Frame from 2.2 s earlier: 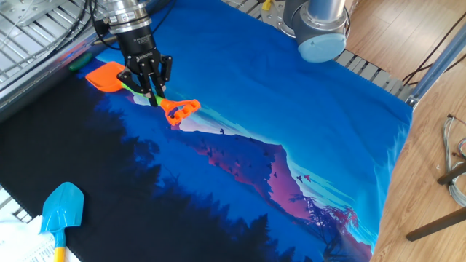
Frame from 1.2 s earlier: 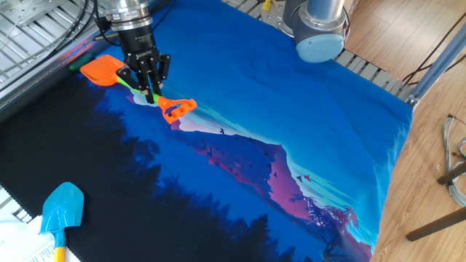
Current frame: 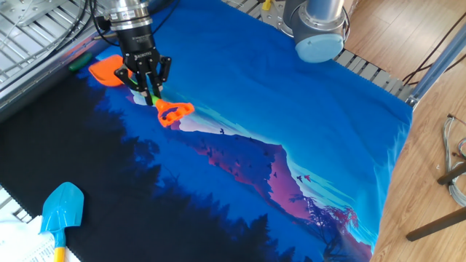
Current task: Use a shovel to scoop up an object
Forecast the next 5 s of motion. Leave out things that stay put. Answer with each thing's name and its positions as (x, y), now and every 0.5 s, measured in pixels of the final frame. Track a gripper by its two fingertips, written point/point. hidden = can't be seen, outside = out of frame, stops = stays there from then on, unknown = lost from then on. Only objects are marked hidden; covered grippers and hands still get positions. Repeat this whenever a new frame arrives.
orange toy shovel with green shaft: (138, 90) (138, 87) (136, 84) (134, 83) (134, 84) (135, 83) (135, 80) (133, 77) (131, 73) (131, 75) (133, 79)
dark green toy cucumber: (81, 62) (81, 62) (81, 62) (81, 62) (81, 62) (81, 62) (81, 61) (81, 60) (82, 59) (87, 62) (99, 71)
gripper: (159, 101)/(152, 104) (161, 98)/(154, 100) (160, 92)/(153, 95) (158, 89)/(152, 92) (160, 89)/(154, 92) (161, 88)/(156, 91) (161, 85)/(156, 88) (160, 82)/(155, 85) (157, 77)/(151, 80) (155, 80)/(149, 83) (156, 88)/(151, 91)

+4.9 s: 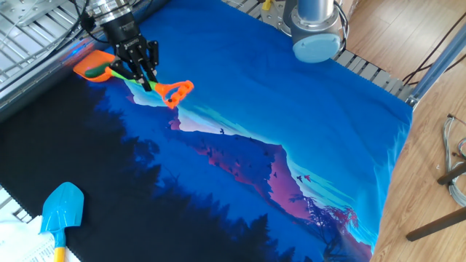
orange toy shovel with green shaft: (133, 79) (135, 82) (134, 83) (135, 86) (137, 91) (138, 98) (140, 105) (142, 113) stops
dark green toy cucumber: (98, 71) (103, 74) (103, 71) (107, 70) (109, 72) (112, 74) (113, 78) (112, 85) stops
gripper: (156, 86)/(150, 90) (158, 90)/(152, 94) (155, 93)/(148, 96) (154, 97)/(148, 101) (155, 102)/(148, 106) (156, 111)/(149, 113) (158, 123)/(151, 126) (160, 133)/(153, 136) (161, 127)/(145, 136) (166, 118)/(142, 131) (165, 109)/(152, 115)

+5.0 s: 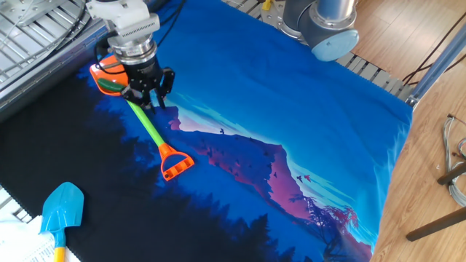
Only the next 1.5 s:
gripper: (165, 108)/(153, 114) (160, 102)/(160, 102) (148, 99)/(147, 99) (138, 94)/(137, 94)

